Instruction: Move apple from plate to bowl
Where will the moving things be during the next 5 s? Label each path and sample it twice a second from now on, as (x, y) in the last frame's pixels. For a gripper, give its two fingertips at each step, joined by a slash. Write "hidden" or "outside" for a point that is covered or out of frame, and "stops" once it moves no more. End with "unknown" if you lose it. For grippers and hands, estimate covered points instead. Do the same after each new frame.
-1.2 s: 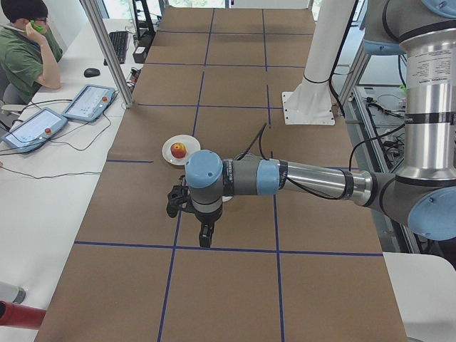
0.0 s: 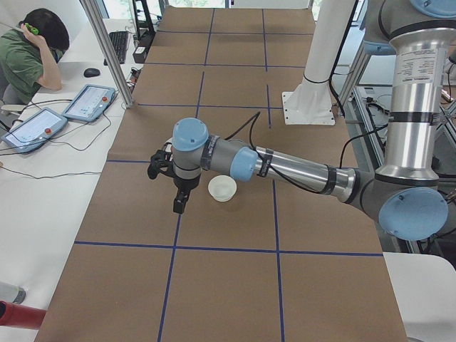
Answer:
red-yellow apple: hidden hidden (178, 150) (178, 150) (178, 150) (175, 149) (173, 147) (178, 151) (192, 164) (207, 177) (214, 183)
robot gripper: (177, 213)/(182, 205) (173, 178)/(177, 172) (170, 147)/(173, 142) (172, 152)/(175, 146) (174, 155)/(177, 149) (173, 154)/(176, 148) (172, 154)/(174, 147) (178, 159)/(180, 152) (194, 173)/(195, 165) (210, 186)/(211, 178) (218, 192)/(219, 184)

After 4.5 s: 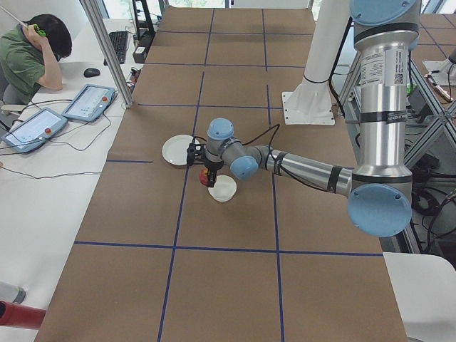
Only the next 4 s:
red-yellow apple: (207, 177) (215, 183) (219, 185) (219, 185) (218, 185) (218, 185) (218, 185) hidden hidden
robot gripper: (210, 187)/(212, 179) (218, 192)/(219, 184) (223, 194)/(223, 186) (223, 194)/(224, 186) (221, 193)/(222, 185) (209, 196)/(211, 188) (196, 199)/(199, 192) (199, 223)/(203, 215) (202, 240)/(205, 232)

